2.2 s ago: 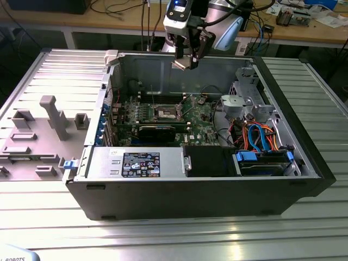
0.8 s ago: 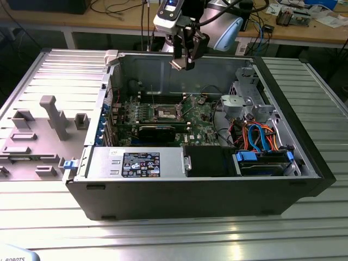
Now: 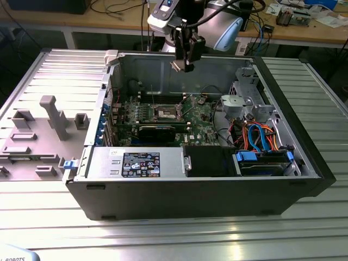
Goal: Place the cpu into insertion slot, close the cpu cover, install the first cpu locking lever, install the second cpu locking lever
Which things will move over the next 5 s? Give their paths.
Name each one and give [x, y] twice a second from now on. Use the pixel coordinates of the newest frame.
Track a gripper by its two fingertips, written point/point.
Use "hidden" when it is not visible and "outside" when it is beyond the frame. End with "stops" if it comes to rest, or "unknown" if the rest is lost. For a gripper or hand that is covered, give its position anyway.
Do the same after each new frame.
silver CPU chip: [182, 64] [181, 65] [180, 66] [179, 67] [179, 68] [179, 68] stops
gripper: [188, 71]/[180, 61] [187, 71]/[181, 61] [184, 72]/[178, 62] [184, 73]/[179, 63] [183, 74]/[179, 64] [181, 75]/[178, 65] [180, 76]/[178, 65] stops

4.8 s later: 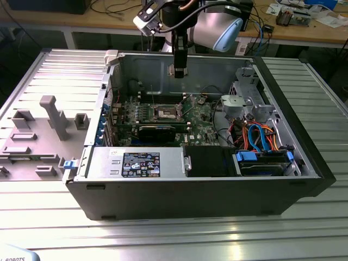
silver CPU chip: [178, 70] [178, 71] [176, 72] [174, 74] [173, 77] [172, 80] [172, 82] [171, 86] [171, 88] stops
gripper: [179, 77]/[178, 67] [178, 77]/[177, 67] [176, 78]/[175, 68] [175, 81]/[173, 71] [173, 83]/[172, 73] [173, 86]/[172, 75] [173, 88]/[171, 78] [172, 92]/[171, 81] [172, 94]/[171, 84] [172, 96]/[171, 86] [172, 98]/[171, 88]

